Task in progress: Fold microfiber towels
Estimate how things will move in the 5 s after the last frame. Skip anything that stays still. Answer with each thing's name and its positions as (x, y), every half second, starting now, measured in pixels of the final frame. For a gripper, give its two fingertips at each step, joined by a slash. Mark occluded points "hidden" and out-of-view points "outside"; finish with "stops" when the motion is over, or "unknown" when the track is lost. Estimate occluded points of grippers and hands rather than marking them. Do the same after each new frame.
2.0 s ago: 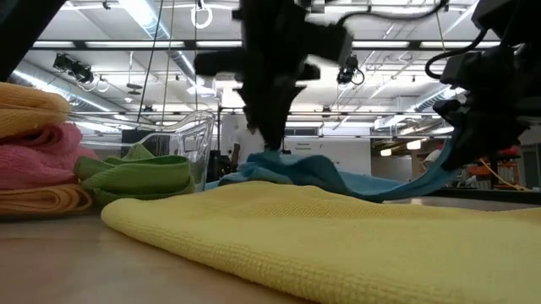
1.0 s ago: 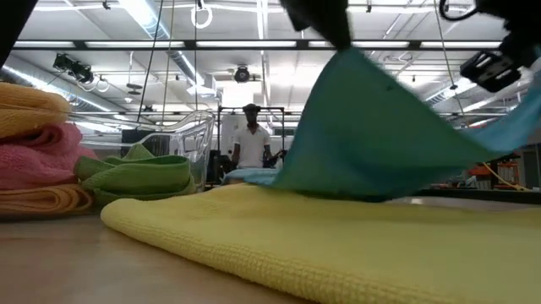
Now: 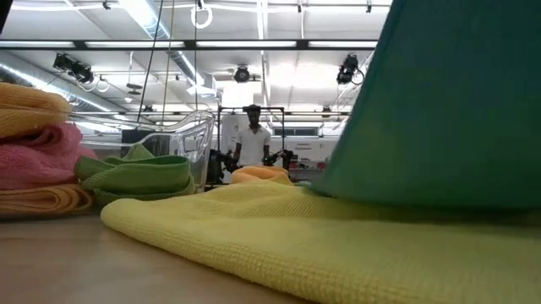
blue microfiber towel: (448, 114) (441, 168) (429, 188) (427, 192) (430, 189) (423, 190) (414, 191) (414, 191) (418, 191) (428, 194) (430, 198)
robot's left gripper: outside (335, 112)/(335, 112) (303, 155)/(303, 155) (300, 159)/(300, 159) (285, 178)/(284, 178) (282, 184)/(280, 186) (290, 147)/(284, 147) (288, 141)/(281, 139) (281, 142)/(274, 141) (276, 142)/(268, 141) (275, 143)/(267, 142)
robot's right gripper: outside outside (511, 159)/(511, 159) (483, 160)/(483, 160) (469, 160)/(468, 160) (468, 161)/(462, 156) (445, 119)/(435, 121) (479, 186)/(469, 188) (468, 216)/(457, 210) (444, 212)/(419, 205) (412, 202)/(395, 193)

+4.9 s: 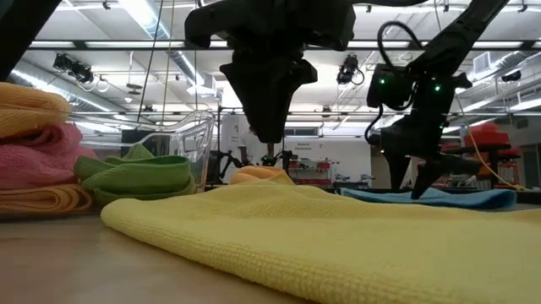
blue microfiber towel: (431, 198) (427, 198) (427, 198) (427, 198) (427, 198) (427, 198) (427, 198) (429, 198) (422, 197) (415, 195) (411, 194)
robot's left gripper: (274, 143)/(266, 142) (301, 141)/(297, 141) (329, 161)/(326, 162) (359, 160)/(355, 163) (374, 175)/(373, 182) (367, 196)/(365, 204) (359, 208)/(358, 212) (349, 204)/(349, 204) (343, 205)/(343, 205) (338, 189)/(338, 189) (335, 189)/(335, 189)
robot's right gripper: (417, 204)/(398, 195) (397, 170)/(389, 166) (431, 154)/(427, 157) (442, 110)/(439, 118) (443, 86)/(439, 96) (444, 90)/(440, 100) (449, 127)/(440, 135) (472, 183)/(453, 175) (440, 200)/(425, 185) (434, 203)/(419, 188) (437, 219)/(423, 202)

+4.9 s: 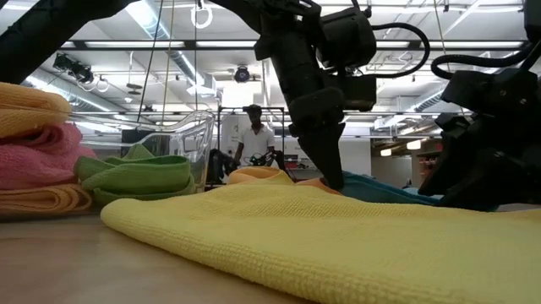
blue microfiber towel: (410, 194) (413, 194) (429, 179) (441, 176) (443, 187) (444, 194) stops
robot's left gripper: (338, 188)/(339, 188) (335, 189)/(335, 189) (351, 176)/(351, 174) (363, 141)/(363, 138) (365, 157)/(365, 156) (361, 194)/(362, 193) (359, 193)/(361, 191) (360, 168)/(361, 168) (380, 162)/(375, 160) (389, 184)/(383, 193) (372, 205)/(371, 212)
robot's right gripper: (435, 217)/(421, 200) (438, 211)/(436, 208) (492, 190)/(490, 190) (539, 163)/(536, 163) (512, 189)/(507, 189) (497, 210)/(493, 208) (508, 207)/(482, 200) (476, 148)/(457, 144) (520, 155)/(480, 152) (537, 192)/(489, 179) (516, 181)/(475, 171)

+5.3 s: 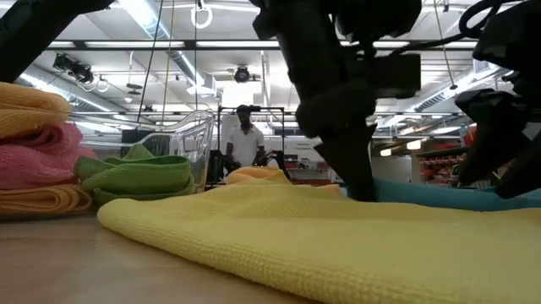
blue microfiber towel: (446, 197) (438, 188) (435, 188) (438, 188) (450, 166) (454, 159) (452, 171) (452, 183) (452, 190) (453, 193) (454, 194)
robot's left gripper: (370, 204)/(370, 204) (361, 185)/(362, 184) (350, 187)/(351, 187) (346, 188)/(347, 188) (361, 169)/(361, 167) (377, 127)/(377, 124) (372, 154)/(372, 152) (371, 177)/(372, 176) (371, 186)/(372, 185) (367, 175)/(373, 175) (376, 193)/(383, 194)
robot's right gripper: (499, 195)/(463, 182) (497, 215)/(460, 195) (530, 225)/(493, 205) outside/(534, 208) outside outside outside outside outside/(537, 189) outside (526, 166)/(495, 165)

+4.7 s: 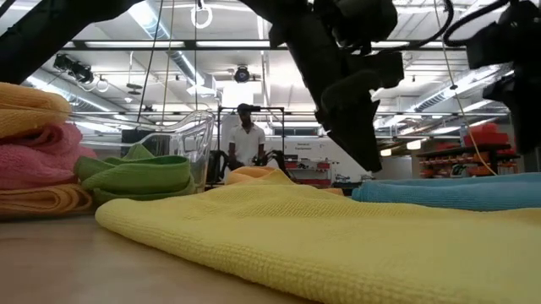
blue microfiber towel: (454, 194) (454, 194) (454, 194) (454, 194) (454, 195) (454, 195) (454, 195) (465, 197) (473, 198) stops
robot's left gripper: (372, 169)/(378, 169) (378, 197)/(383, 199) (384, 187)/(385, 192) (388, 185)/(388, 191) (389, 165)/(387, 169) (402, 169)/(401, 171) (397, 173)/(397, 175) (406, 175)/(406, 176) (489, 166)/(489, 166) (493, 218)/(496, 219) (492, 188)/(494, 188)
robot's right gripper: outside/(532, 153) (537, 182)/(506, 178) (510, 180)/(493, 173) (509, 180)/(496, 175) (528, 158)/(490, 152) outside/(511, 196) outside/(505, 205) outside outside outside outside

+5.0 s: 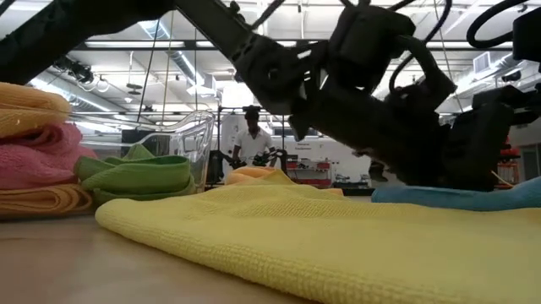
blue microfiber towel: (471, 198) (470, 198) (475, 198) (479, 200) (495, 197) (499, 188) (492, 180) (488, 179) (485, 179) stops
robot's left gripper: (492, 188)/(494, 188) (488, 204)/(490, 204) (481, 181)/(484, 181) (482, 217)/(486, 218) (501, 218)/(503, 219) (485, 212)/(485, 212) (467, 216)/(468, 217) (451, 216)/(453, 218) (437, 213)/(437, 213) (432, 179)/(432, 179) (440, 204)/(442, 205)
robot's right gripper: outside outside outside outside outside outside (516, 160)/(515, 160) (479, 162)/(478, 162) (500, 160)/(499, 160) (493, 157)/(492, 158) (489, 156)/(488, 156)

